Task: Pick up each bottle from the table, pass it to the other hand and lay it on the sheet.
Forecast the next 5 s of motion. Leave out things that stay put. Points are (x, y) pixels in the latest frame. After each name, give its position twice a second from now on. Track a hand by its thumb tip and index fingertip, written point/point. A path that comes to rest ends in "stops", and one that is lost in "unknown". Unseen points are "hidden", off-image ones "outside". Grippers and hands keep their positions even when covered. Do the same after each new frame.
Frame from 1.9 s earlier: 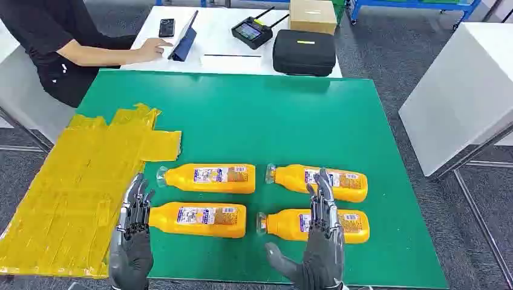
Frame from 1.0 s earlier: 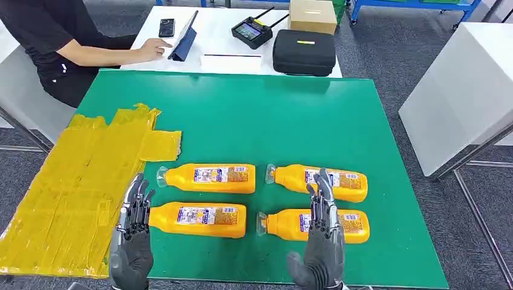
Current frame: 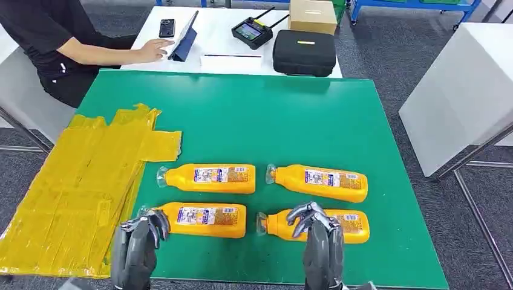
left robot hand: (131, 252)/(164, 216) (138, 260)/(171, 231) (141, 255)/(172, 224) (133, 256)/(165, 212) (123, 256)/(159, 202) (117, 252)/(152, 199) (119, 250)/(154, 199) (116, 248)/(151, 198) (112, 248)/(146, 199) (108, 246)/(141, 201) (107, 245)/(139, 200)
right robot hand: (309, 250)/(289, 216) (313, 260)/(297, 243) (317, 255)/(298, 215) (336, 268)/(334, 217) (366, 280)/(376, 220) (367, 272)/(374, 214) (341, 260)/(341, 206) (331, 262)/(332, 210) (327, 259)/(328, 210) stops
human hand on the left: (163, 56)/(175, 42) (159, 54)/(168, 49) (149, 52)/(158, 45) (113, 40)/(124, 38) (83, 30)/(96, 32) (83, 30)/(98, 32) (84, 30)/(99, 34) (97, 46)/(108, 46) (89, 25)/(99, 22) (87, 4)/(98, 2) outside
human hand on the right: outside outside outside outside outside outside outside outside (71, 10)/(64, 21) (67, 32)/(61, 39) (65, 42)/(60, 46)

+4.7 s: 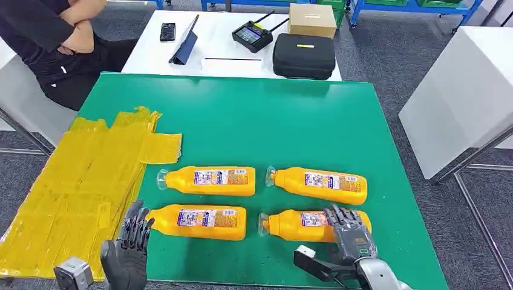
orange detergent bottle: (317, 226) (317, 231) (318, 234) (327, 233) (346, 230) (256, 203) (199, 184) (171, 199) (152, 225) (153, 229) (151, 231)
left robot hand: (107, 245)/(139, 200) (107, 244)/(139, 200) (108, 243)/(140, 199) (115, 242)/(139, 198) (131, 243)/(134, 198) (174, 243)/(156, 187) (191, 240)/(165, 178) (186, 234)/(157, 178) (177, 230)/(151, 177) (178, 233)/(156, 187) (173, 233)/(156, 201)
right robot hand: (327, 255)/(325, 209) (326, 258)/(324, 212) (324, 258)/(325, 215) (320, 257)/(334, 224) (313, 262)/(353, 240) (240, 239)/(277, 215) (203, 218)/(220, 179) (188, 230)/(191, 185) (178, 254)/(171, 203) (180, 259)/(169, 208) (185, 263)/(177, 208)
human hand on the right: (64, 46)/(59, 50) (66, 38)/(61, 42) (68, 34)/(63, 38) (69, 34)/(63, 38) outside outside outside outside outside outside outside

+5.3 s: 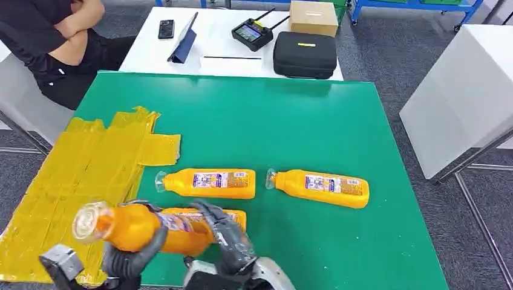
orange detergent bottle: (147, 230) (54, 228) (63, 216) (89, 221) (105, 223) (127, 212) (143, 205) (143, 207) (132, 188) (115, 139) (97, 89)
orange detergent bottle: (192, 226) (192, 226) (192, 226) (196, 225) (206, 224) (208, 225) (209, 228) (212, 232) (215, 228) (220, 216) (225, 204)
left robot hand: (163, 228)/(146, 203) (98, 215)/(62, 196) (96, 226)/(85, 188) (121, 233)/(105, 186) (145, 230)/(120, 185) (151, 224)/(123, 182) (145, 217)/(117, 179) (121, 212)/(97, 178) (98, 217)/(86, 179) (93, 224)/(98, 181) (89, 230)/(110, 184)
right robot hand: (188, 260)/(192, 203) (204, 270)/(213, 210) (204, 269)/(198, 216) (200, 269)/(192, 216) (200, 269)/(194, 207) (206, 265)/(204, 209) (214, 263)/(216, 213) (224, 261)/(227, 214) (229, 258)/(236, 212) (230, 253)/(244, 209) (231, 249)/(252, 206)
human hand on the left: outside outside outside outside outside outside outside (98, 81)/(105, 90) (111, 143)/(116, 158) (102, 120)/(110, 136) (93, 97)/(105, 114)
human hand on the right: outside outside outside outside outside outside outside (66, 23)/(61, 31) (85, 47)/(88, 54) (87, 45)/(91, 52) (88, 44)/(93, 50)

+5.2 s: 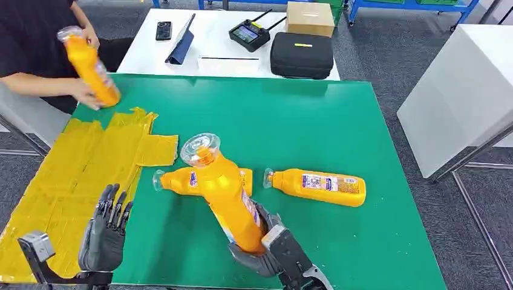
orange detergent bottle: (90, 70) (120, 59) (144, 50) (144, 50) (144, 50) (144, 50) (144, 50) (144, 50) (144, 50) (147, 52) (153, 55)
orange detergent bottle: (227, 199) (202, 195) (177, 195) (151, 211) (138, 221) (136, 223) (123, 222) (91, 213) (88, 217) (111, 220) (116, 207)
left robot hand: (87, 232)/(115, 185) (132, 231)/(130, 183) (167, 228)/(144, 179) (162, 221)/(146, 170) (154, 223)/(135, 174) (152, 224)/(135, 183) (145, 221)/(123, 193) (127, 208)/(90, 186) (122, 228)/(111, 187) (140, 228)/(138, 195) (146, 218)/(136, 172)
right robot hand: (231, 247)/(255, 204) (216, 242)/(234, 198) (199, 239)/(211, 193) (181, 246)/(182, 199) (172, 251)/(172, 204) (172, 254)/(171, 207) (178, 257)/(176, 207) (191, 255)/(191, 199) (198, 233)/(205, 183) (203, 232)/(206, 186) (197, 236)/(214, 183)
human hand on the left: (90, 87)/(103, 105) (97, 70)/(106, 83) (101, 61)/(106, 69) (93, 78)/(98, 84) (94, 75)/(99, 82) (93, 76)/(98, 82) (92, 78)/(97, 83) (92, 78)/(97, 83) (92, 78)/(97, 83) (97, 79)/(101, 84) (103, 79)/(105, 86)
human hand on the right: (88, 43)/(94, 50) (97, 45)/(103, 51) (105, 46)/(111, 52) (107, 48)/(112, 54) (107, 46)/(112, 51) (107, 45)/(113, 51) (107, 45)/(113, 51) (107, 46)/(113, 51) (107, 46)/(113, 51) (111, 49)/(118, 54) (117, 53)/(124, 58)

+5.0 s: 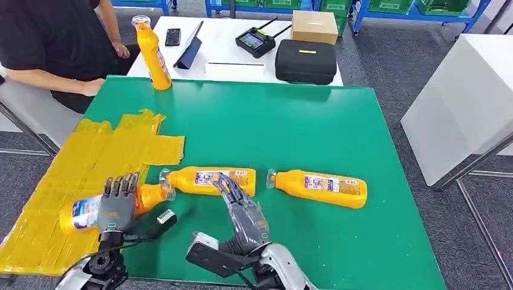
orange detergent bottle: (153, 55) (150, 50) (148, 49) (147, 49) (147, 49) (147, 49) (146, 50) (146, 52) (145, 51) stops
orange detergent bottle: (116, 207) (129, 199) (126, 198) (110, 149) (91, 88) (106, 61) (120, 51) (121, 53) (119, 52) (117, 48) (117, 48)
orange detergent bottle: (209, 181) (212, 176) (210, 177) (209, 177) (208, 177) (211, 183) (213, 187) (215, 182) (214, 160) (185, 155) (140, 187)
left robot hand: (146, 218)/(136, 172) (189, 235)/(185, 189) (156, 215)/(138, 164) (137, 207)/(120, 154) (122, 201)/(109, 148) (113, 197)/(103, 144) (109, 193)/(103, 143) (111, 190)/(111, 143) (110, 193)/(125, 153) (137, 207)/(135, 174) (159, 209)/(143, 172)
right robot hand: (197, 236)/(214, 183) (224, 205)/(249, 157) (239, 194)/(261, 150) (226, 190)/(244, 149) (206, 188)/(221, 150) (211, 198)/(225, 163) (220, 205)/(233, 172) (224, 201)/(237, 173) (222, 197)/(237, 165) (195, 208)/(216, 164) (171, 230)/(175, 182)
human hand on the left: (103, 79)/(105, 86) (87, 82)/(94, 94) (103, 160)/(93, 179) (99, 144)/(97, 163) (91, 103)/(103, 121) (106, 77)/(117, 95) (119, 64)/(127, 81) outside outside outside outside
human hand on the right: (117, 53)/(124, 58) (114, 50)/(121, 54) (113, 50)/(120, 54) (112, 48)/(119, 52) (110, 45)/(117, 49) outside outside outside outside outside outside

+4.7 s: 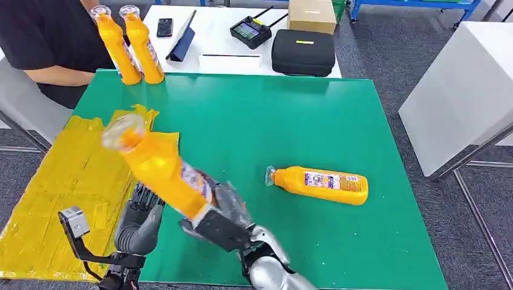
orange detergent bottle: (163, 169) (124, 199) (117, 205) (110, 211) (116, 203) (132, 186) (145, 169) (143, 159) (137, 143) (85, 76) (81, 53)
left robot hand: (159, 207)/(141, 179) (159, 211)/(144, 167) (153, 213)/(136, 176) (147, 216)/(128, 185) (147, 212)/(124, 183) (150, 205)/(123, 173) (153, 197)/(121, 165) (105, 211)/(87, 176) (55, 228)/(52, 188) (51, 234)/(54, 193) (48, 235)/(53, 193)
right robot hand: (181, 224)/(199, 172) (164, 234)/(159, 189) (162, 240)/(158, 195) (160, 245)/(157, 201) (171, 244)/(170, 201) (192, 238)/(191, 197) (211, 233)/(210, 192) (278, 240)/(293, 194) (342, 243)/(372, 193) (332, 231)/(357, 184) (319, 212)/(342, 170)
human hand on the left: outside outside outside outside outside outside (91, 42)/(100, 46) (104, 83)/(103, 91) (121, 126)/(111, 143) (78, 87)/(88, 103) (82, 74)/(94, 86)

